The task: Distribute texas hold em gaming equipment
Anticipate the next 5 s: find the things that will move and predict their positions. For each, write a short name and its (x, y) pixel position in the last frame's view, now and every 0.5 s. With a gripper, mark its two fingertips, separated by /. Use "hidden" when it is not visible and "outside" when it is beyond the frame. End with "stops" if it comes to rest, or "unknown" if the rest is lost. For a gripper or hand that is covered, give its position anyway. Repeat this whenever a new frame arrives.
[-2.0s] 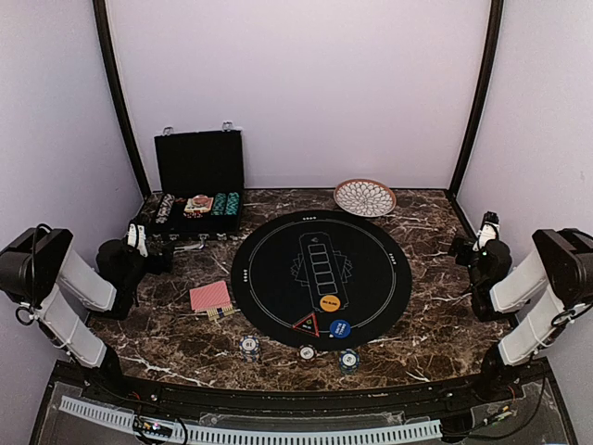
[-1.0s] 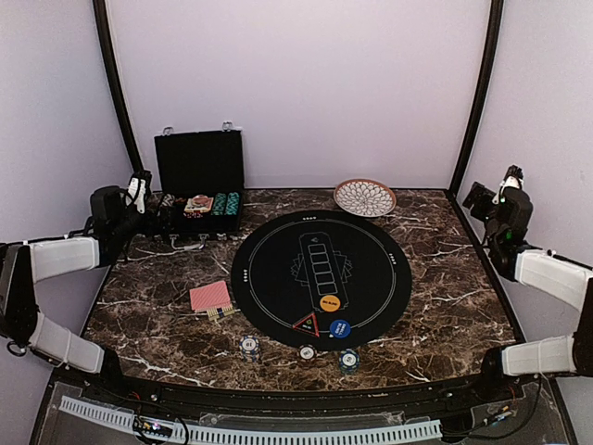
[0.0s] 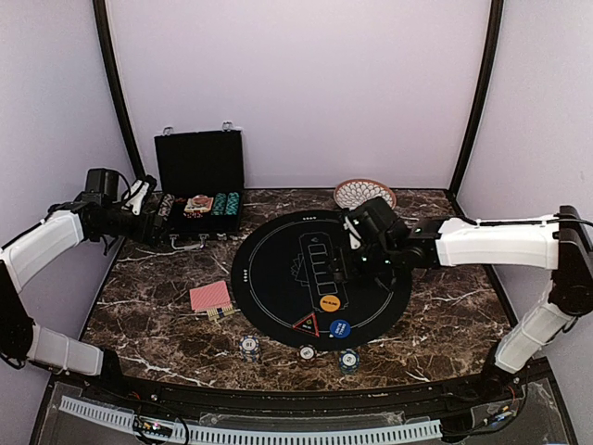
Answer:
red triangular all-in marker: (307, 324) (307, 324) (307, 324) (307, 324) (307, 324) hidden hidden hidden (250, 267) stops
left gripper: (159, 242)/(166, 225) (157, 243)/(164, 226) (157, 239)/(163, 223) (152, 233)/(158, 215) (151, 232)/(157, 213) (151, 231)/(156, 213) (150, 231)/(156, 213) (150, 233)/(156, 214) stops
right gripper: (339, 282)/(335, 265) (315, 327)/(301, 312) (314, 334)/(299, 318) (313, 340)/(298, 324) (308, 336)/(295, 320) (289, 320)/(277, 306) (267, 293)/(256, 280) (260, 281)/(250, 268) (269, 282)/(259, 267) (302, 295)/(294, 279) (323, 319)/(316, 302)

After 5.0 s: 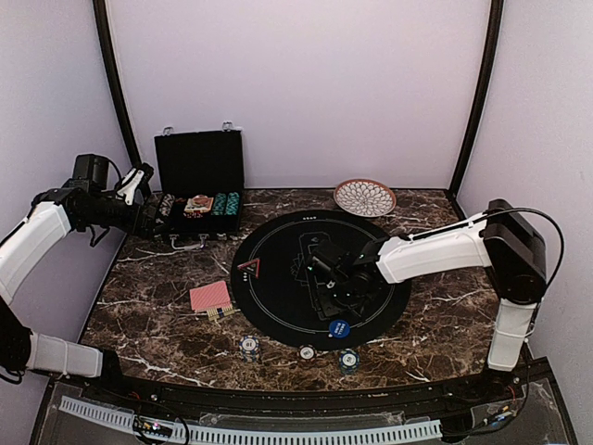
blue small blind button: (340, 328) (340, 328) (340, 328) (340, 328) (340, 328) (340, 328) (340, 328) (340, 328) (341, 329) (349, 330) (357, 331)
right gripper: (323, 319)/(316, 302) (325, 315)/(318, 300) (322, 288)/(315, 276) (321, 261)/(315, 250) (321, 242)/(315, 231) (326, 287)/(316, 273) (332, 319)/(321, 304) (332, 330)/(320, 316) (334, 334)/(322, 320) (343, 337)/(331, 323) (351, 333)/(339, 319)

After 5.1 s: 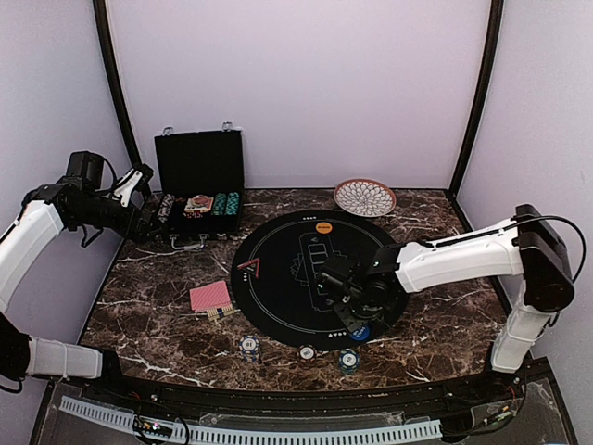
right gripper: (353, 331)/(341, 317) (344, 325)/(332, 307) (333, 353)/(319, 334) (340, 377)/(325, 359) (345, 382)/(330, 366) (348, 382)/(333, 367) (350, 378)/(337, 365) (352, 377)/(339, 366) (351, 375)/(339, 364) (348, 352)/(337, 341) (343, 296)/(333, 285)

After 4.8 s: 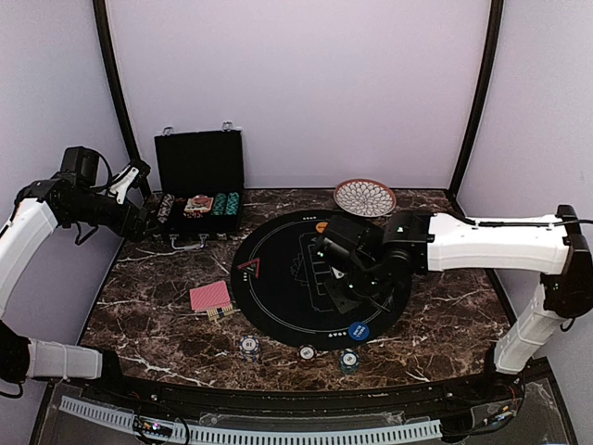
right gripper: (345, 312)/(335, 301) (341, 264)/(333, 254) (346, 234)/(337, 227) (346, 240)/(335, 234) (347, 241)/(333, 234) (349, 237)/(330, 231) (332, 231)/(322, 216) (340, 302)/(327, 285) (350, 362)/(333, 345) (350, 373)/(335, 358) (350, 374)/(336, 361)

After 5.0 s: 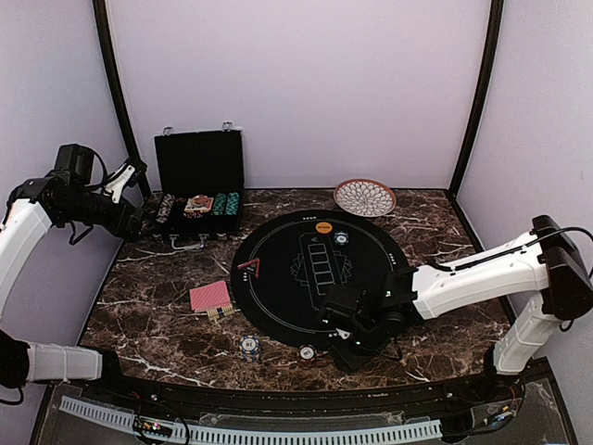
right gripper: (350, 374)/(336, 361) (351, 373)/(339, 362) (336, 340)/(325, 329) (283, 304)/(272, 294) (265, 296)/(255, 286) (289, 306)/(278, 294) (324, 319)/(313, 304) (344, 341)/(331, 326) (347, 374)/(333, 359) stops

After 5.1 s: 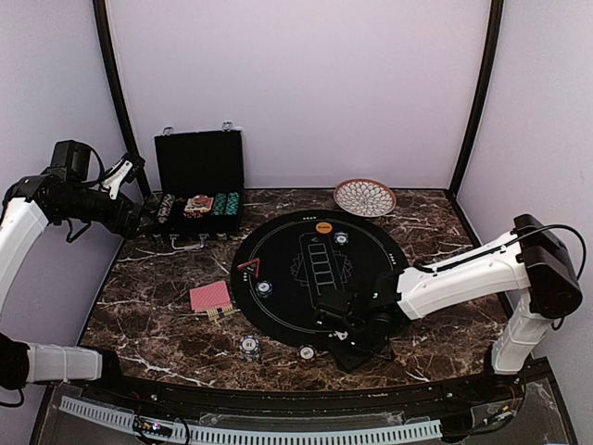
right gripper: (348, 373)/(336, 362) (354, 363)/(343, 352) (370, 319)/(360, 308) (384, 325)/(374, 315) (378, 317)/(368, 305) (372, 309)/(362, 295) (325, 343)/(312, 326) (303, 364)/(287, 347) (299, 369)/(283, 352) (302, 367)/(287, 354) (305, 365)/(293, 355)

